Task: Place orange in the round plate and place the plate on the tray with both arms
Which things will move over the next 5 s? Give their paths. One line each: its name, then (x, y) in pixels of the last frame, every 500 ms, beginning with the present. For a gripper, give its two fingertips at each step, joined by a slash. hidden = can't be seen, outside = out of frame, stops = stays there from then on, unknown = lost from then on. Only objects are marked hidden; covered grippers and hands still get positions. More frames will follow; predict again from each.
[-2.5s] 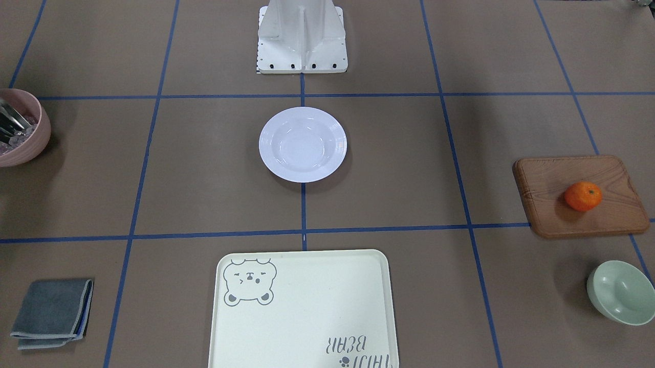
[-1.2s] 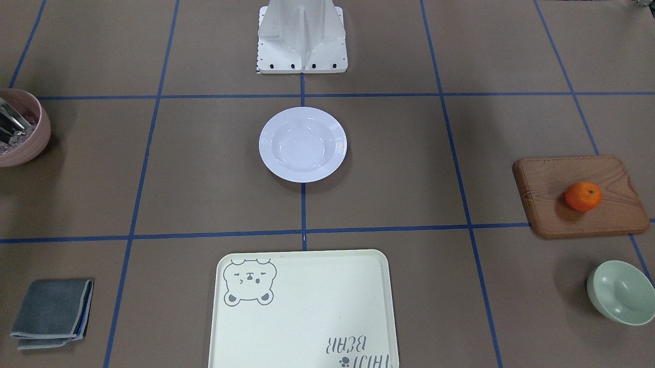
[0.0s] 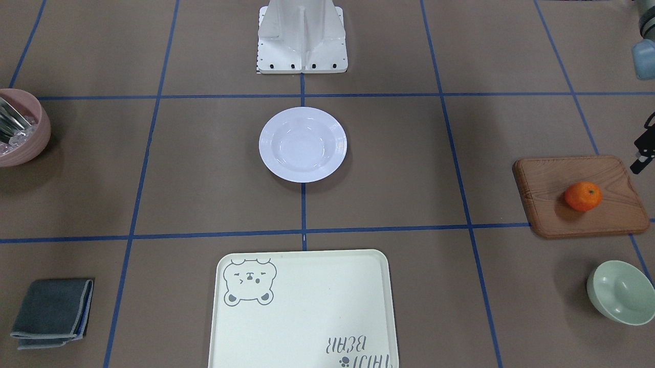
robot's left gripper: outside/(633, 168) (631, 180)/(591, 174) (629, 192)/(590, 189) (611, 200)/(573, 195) (602, 197)/(565, 191) (599, 193)/(563, 186) (612, 194)/(576, 187) (623, 197)/(585, 191) (620, 198)/(583, 191) (611, 197)/(575, 190) (606, 197)/(571, 190)
robot's right gripper: outside (94, 163)/(48, 170) (126, 162)/(82, 167) (132, 163)/(87, 168) (135, 165)/(91, 170) (135, 168)/(91, 173) (136, 171)/(92, 175) (137, 171)/(93, 175) stops

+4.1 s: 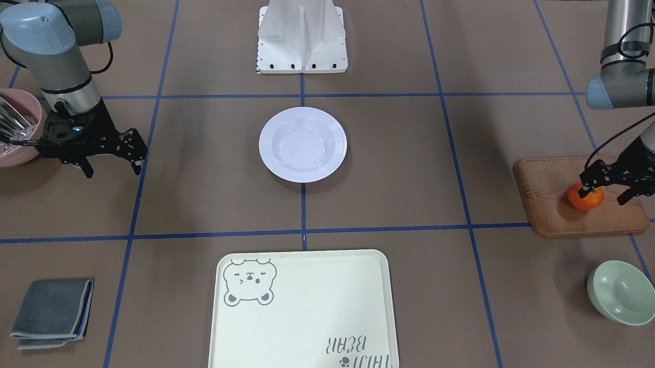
orange: (585, 196) (582, 195) (578, 194) (574, 193) (510, 188) (412, 163) (337, 141) (311, 138) (308, 140) (320, 145) (320, 143)
robot's left gripper: (618, 198)/(581, 191) (609, 196)/(573, 190) (603, 197)/(571, 191) (587, 195)/(559, 188) (533, 195)/(506, 188) (415, 162)/(385, 161) (330, 134)/(302, 135) (315, 135)/(287, 137) (327, 135)/(290, 133) (383, 148)/(343, 143) (490, 175)/(447, 164)
robot's right gripper: (138, 172)/(94, 176) (138, 174)/(94, 177) (139, 176)/(95, 179) (142, 176)/(98, 180) (160, 175)/(116, 180) (193, 165)/(151, 174) (214, 151)/(175, 161) (235, 137)/(199, 149) (245, 133)/(210, 144) (253, 127)/(219, 139) (261, 122)/(228, 133)

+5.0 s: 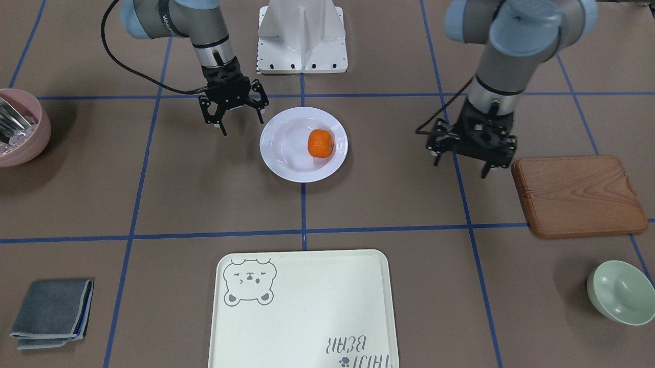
orange: (320, 143) (320, 143) (320, 143) (320, 143) (321, 143) (323, 145) (325, 150) stops
robot's left gripper: (481, 173)/(439, 162) (639, 204)/(587, 186) outside outside outside stops
robot's right gripper: (261, 122)/(227, 133) (273, 117)/(246, 125) (282, 115)/(257, 122) (277, 130)/(254, 134) (276, 136)/(257, 139) (277, 137)/(265, 138) (276, 133)/(274, 134) (279, 130)/(278, 130) (280, 127)/(279, 127) (278, 127)/(277, 127) (274, 135)/(274, 135)

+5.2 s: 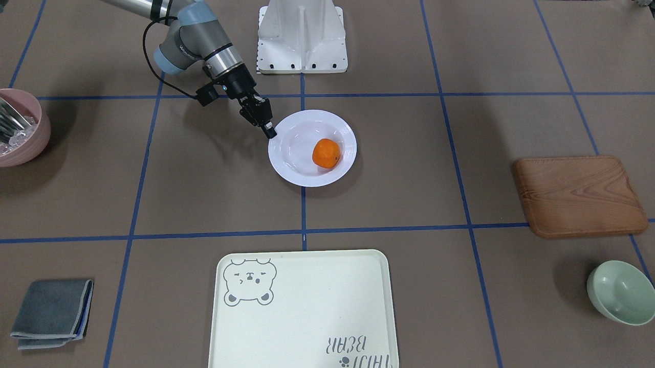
orange: (326, 153) (329, 151) (330, 151) (331, 152) (331, 153) (329, 158) (329, 157) (328, 157) (326, 168) (322, 180) (316, 221)
round white plate: (312, 148) (314, 149) (314, 149) (315, 149) (315, 148) (316, 148) (316, 146) (315, 145) (311, 156) (305, 168) (299, 207)
robot's right gripper: (273, 137)/(273, 137) (280, 133)/(275, 134) (285, 131)/(277, 133) (292, 131)/(284, 133) (291, 133)/(285, 134) (290, 132)/(288, 133) (290, 127)/(289, 128) (289, 125)/(288, 126) (286, 130)/(286, 130) (278, 146)/(278, 147) (267, 175)/(266, 175)

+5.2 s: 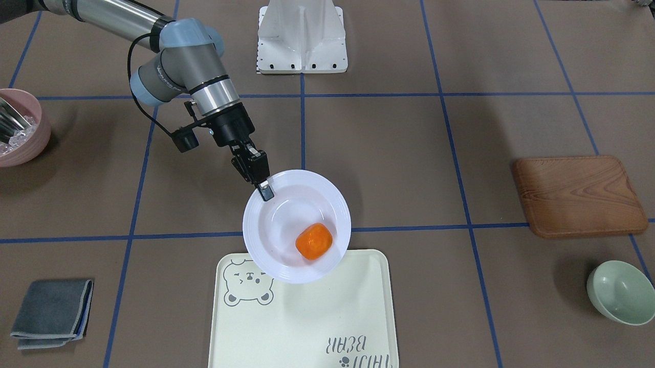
orange: (314, 241) (330, 286) (339, 324) (330, 317) (321, 310) (313, 305) (309, 301) stops
round white plate: (297, 226) (313, 271) (323, 309) (319, 311) (314, 313) stops
robot's right gripper: (269, 198)/(268, 198) (292, 248)/(291, 248) (302, 281)/(300, 280) (296, 291)/(294, 289) (287, 283)/(273, 277) (273, 273)/(245, 265) (217, 268)/(179, 263) (95, 245)/(50, 248) outside outside outside

